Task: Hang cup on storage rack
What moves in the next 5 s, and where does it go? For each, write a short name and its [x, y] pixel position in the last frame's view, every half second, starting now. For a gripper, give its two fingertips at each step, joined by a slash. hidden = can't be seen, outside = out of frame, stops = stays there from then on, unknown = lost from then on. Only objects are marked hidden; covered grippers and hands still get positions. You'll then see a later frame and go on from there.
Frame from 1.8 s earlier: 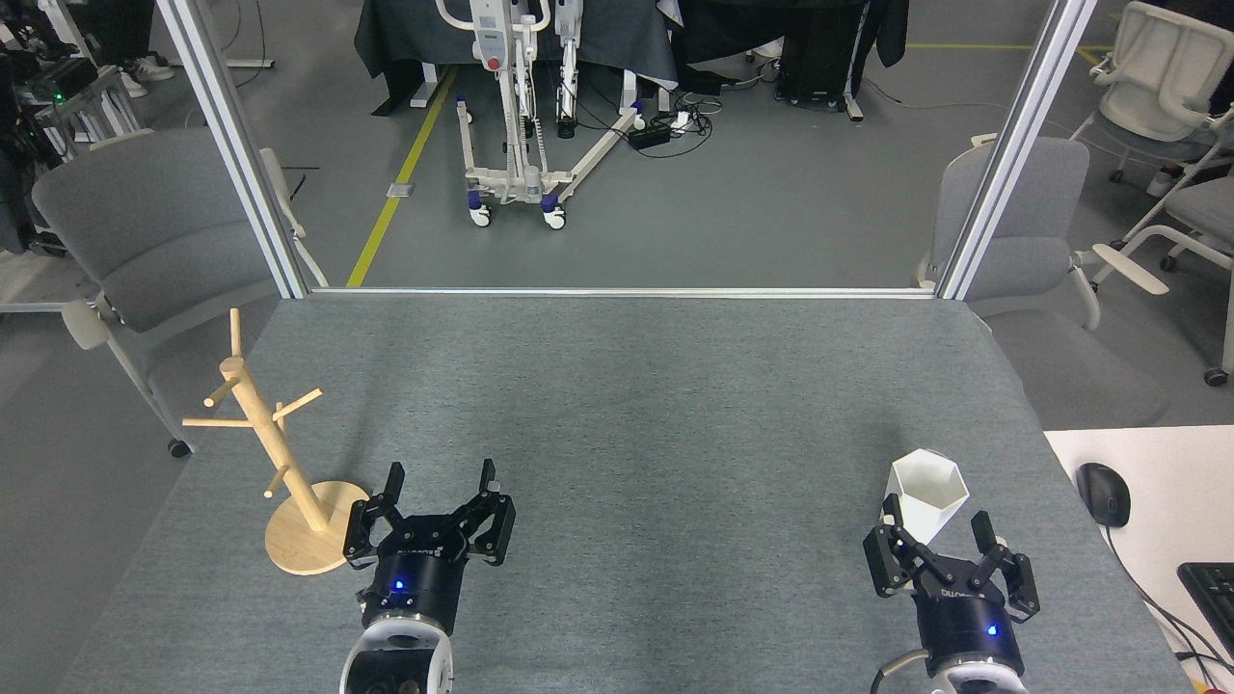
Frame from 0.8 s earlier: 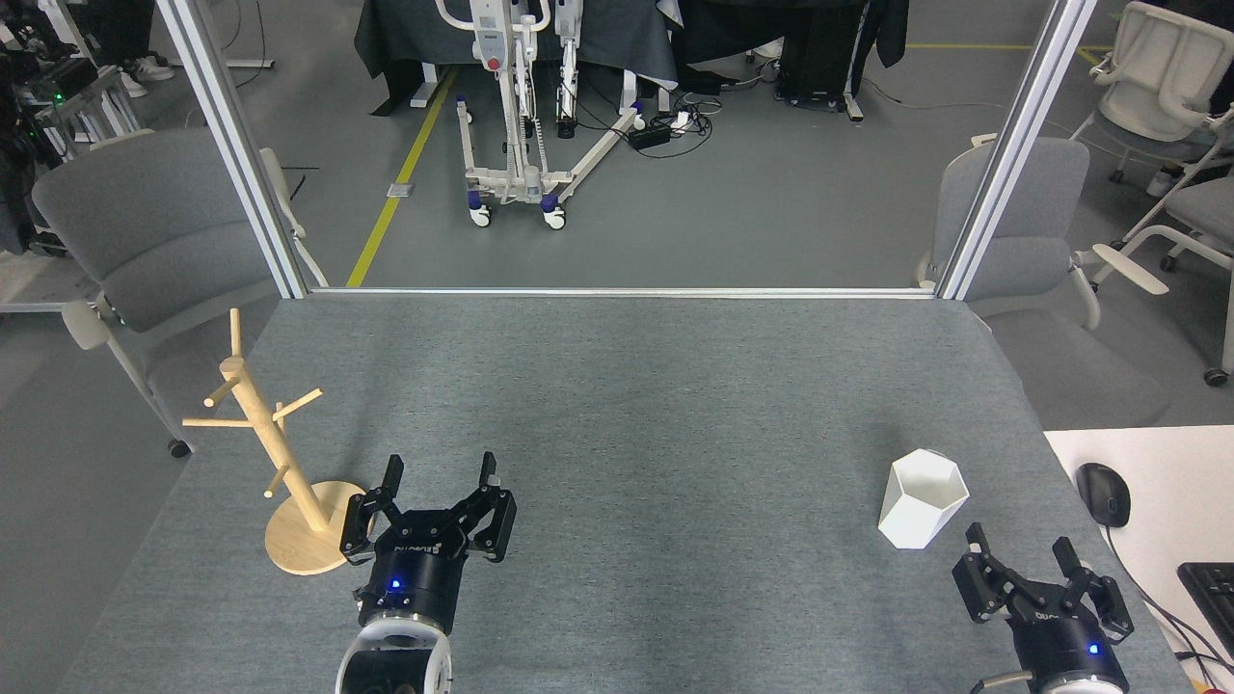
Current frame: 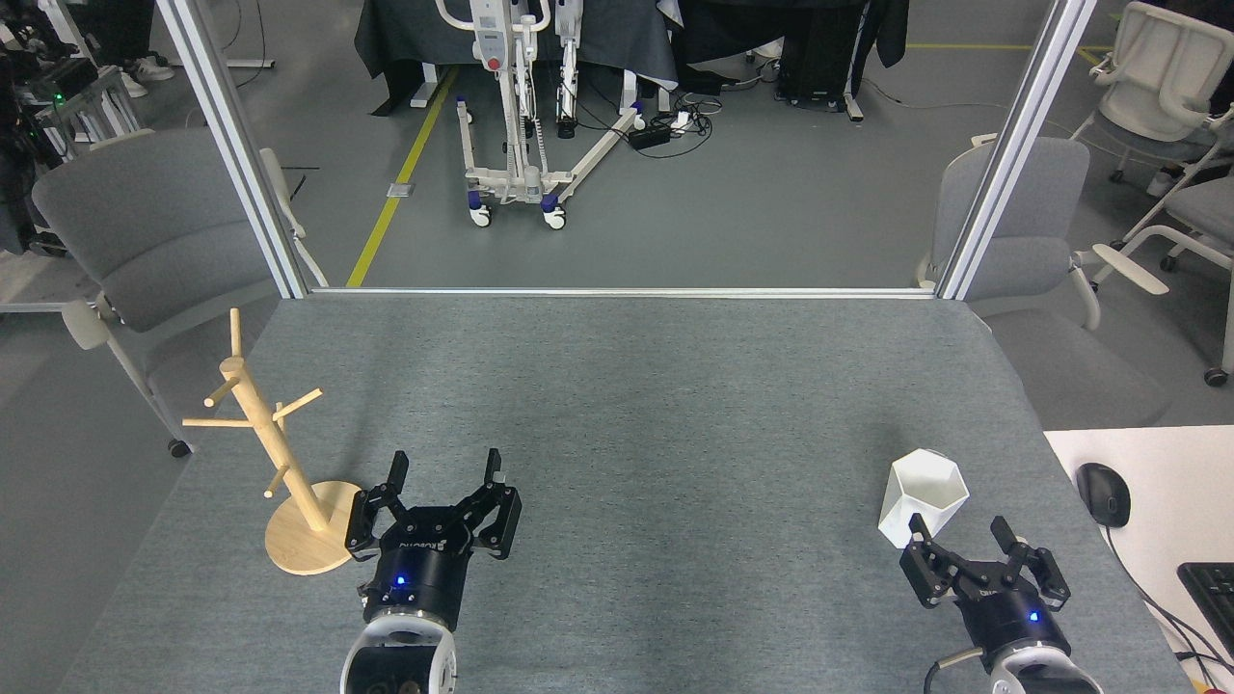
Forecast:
robot's right gripper: [996, 522]/[920, 521] [988, 506]/[913, 508] [977, 503]/[903, 506] [971, 501]/[897, 505] [972, 497]/[898, 499] [967, 491]/[894, 492] [961, 476]/[889, 477] [952, 476]/[881, 478] [947, 483]/[876, 485] [946, 473]/[877, 475] [945, 472]/[876, 474]

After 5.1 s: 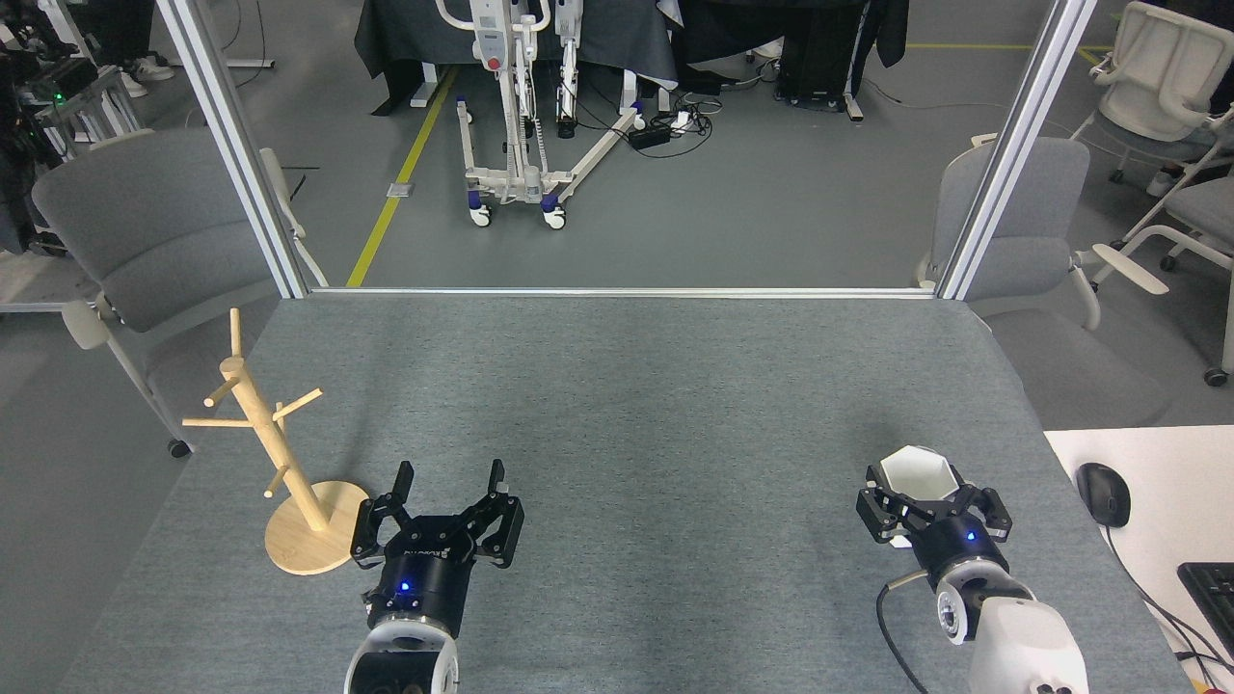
white hexagonal cup: [914, 495] [910, 494] [927, 458] [986, 385] [904, 361] [817, 372] [752, 392] [725, 414] [722, 430] stops
robot's left gripper: [415, 462]/[498, 461] [422, 458]/[504, 458] [469, 458]/[550, 468] [586, 463]/[663, 498] [704, 448]/[772, 510] [726, 421]/[787, 486] [714, 406]/[774, 465] [705, 405]/[765, 458] [746, 433]/[746, 433] [743, 440]/[743, 440] [737, 446]/[737, 446]
robot's right gripper: [945, 472]/[876, 475] [926, 468]/[889, 469] [924, 451]/[905, 451] [1034, 356]/[1006, 348] [932, 330]/[904, 322] [845, 343]/[819, 337] [761, 368]/[738, 365] [723, 390]/[703, 387] [731, 421]/[712, 417] [758, 430]/[685, 411] [759, 421]/[678, 402]

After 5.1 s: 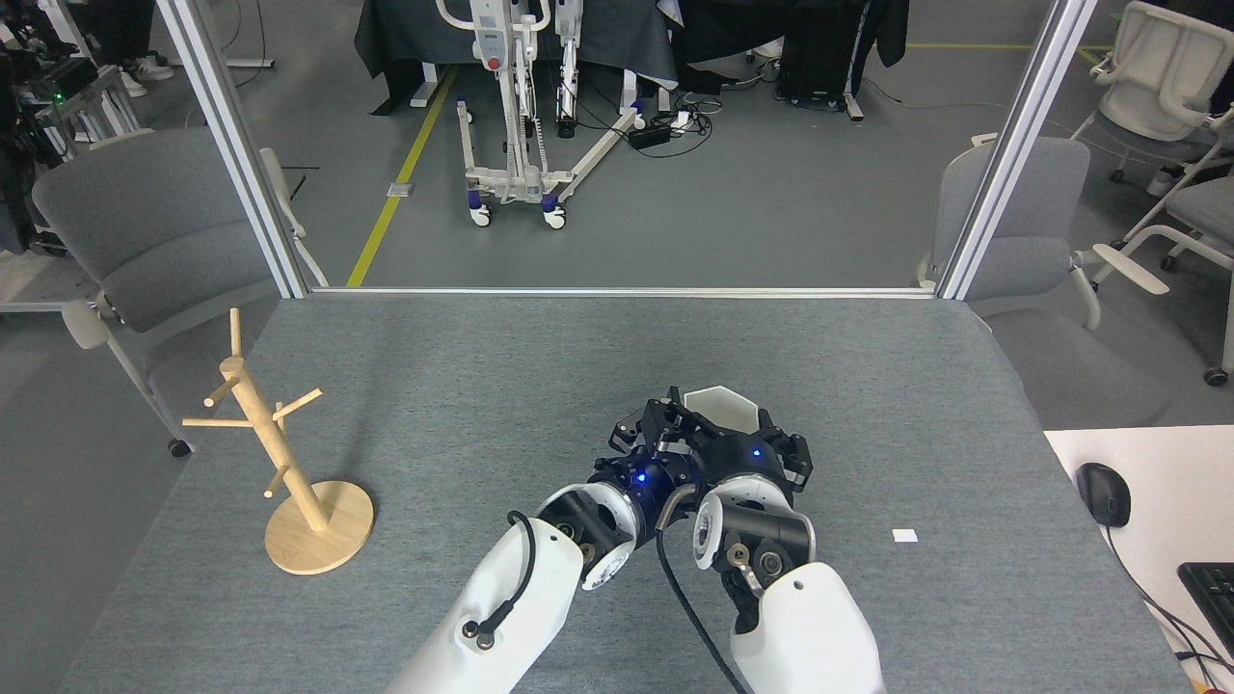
white hexagonal cup: [717, 434] [674, 457] [567, 495] [421, 554] [240, 589] [144, 535] [97, 479] [118, 463] [152, 453] [191, 457] [214, 465]
robot's left gripper: [733, 450]/[733, 450] [715, 476]/[715, 476] [587, 491]/[587, 491] [456, 558]/[456, 558] [275, 587]/[275, 587] [174, 521]/[174, 521] [125, 467]/[125, 467] [138, 452]/[138, 452] [169, 443]/[169, 443] [206, 448]/[206, 448] [187, 452]/[262, 475]
robot's right gripper: [757, 416]/[676, 397] [749, 364]/[664, 350] [987, 332]/[907, 307] [1033, 486]/[952, 487] [1001, 516]/[921, 519] [988, 512]/[910, 520] [989, 507]/[912, 516] [988, 496]/[911, 504] stops

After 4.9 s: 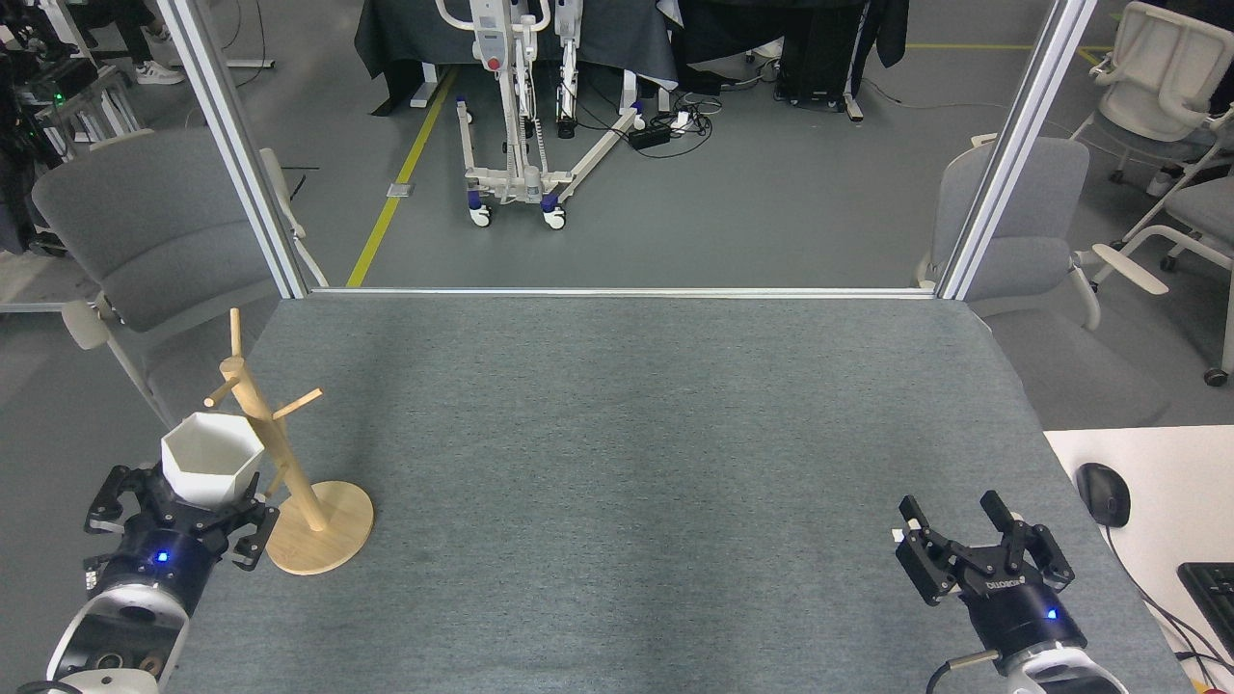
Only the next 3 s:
robot's left gripper: [189, 451]/[257, 472] [194, 454]/[277, 478] [204, 475]/[287, 498] [210, 490]/[291, 510] [284, 533]/[360, 551] [437, 487]/[509, 500] [440, 428]/[520, 437]
robot's right gripper: [986, 498]/[910, 504] [989, 497]/[913, 504] [988, 499]/[913, 506] [985, 508]/[910, 514] [991, 506]/[916, 512] [990, 467]/[914, 467] [952, 454]/[871, 449]

